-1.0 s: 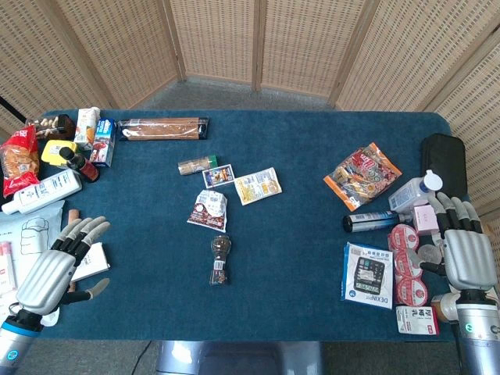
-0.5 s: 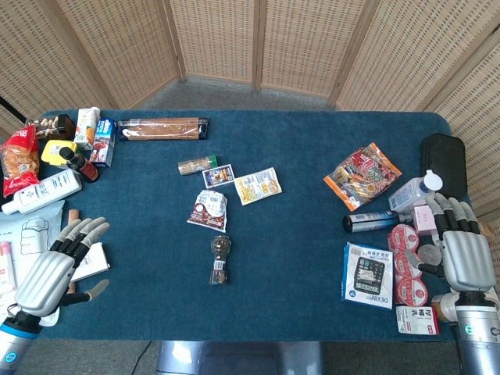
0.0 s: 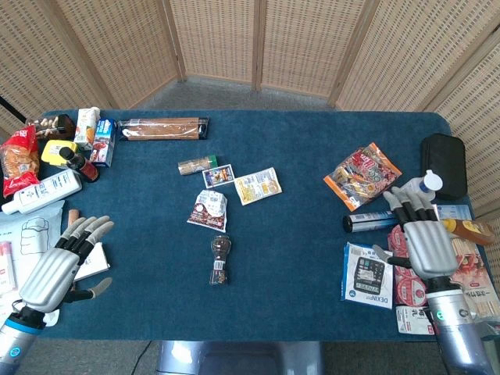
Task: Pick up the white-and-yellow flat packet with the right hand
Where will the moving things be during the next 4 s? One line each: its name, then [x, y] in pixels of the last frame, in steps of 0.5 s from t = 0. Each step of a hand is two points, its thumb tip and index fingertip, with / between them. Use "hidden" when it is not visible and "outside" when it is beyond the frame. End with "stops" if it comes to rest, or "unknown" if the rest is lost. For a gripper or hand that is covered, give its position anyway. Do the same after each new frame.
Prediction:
white-and-yellow flat packet: [258, 186] [258, 186] [258, 186] [258, 186] [258, 186] [257, 187] [255, 191] [256, 182] [252, 169]
left hand: [110, 279]/[113, 223] [109, 278]/[112, 223] [109, 274]/[112, 220] [107, 273]/[109, 218] [104, 270]/[105, 216] [101, 270]/[102, 215] [100, 270]/[101, 215] [102, 273]/[104, 219] [103, 280]/[105, 224]
right hand: [374, 247]/[385, 194] [306, 228]/[298, 177] [277, 211]/[263, 166] [263, 207]/[249, 169] [264, 208]/[249, 173] [265, 206]/[245, 173] [263, 206]/[249, 180] [264, 198]/[250, 168] [261, 187]/[246, 152]

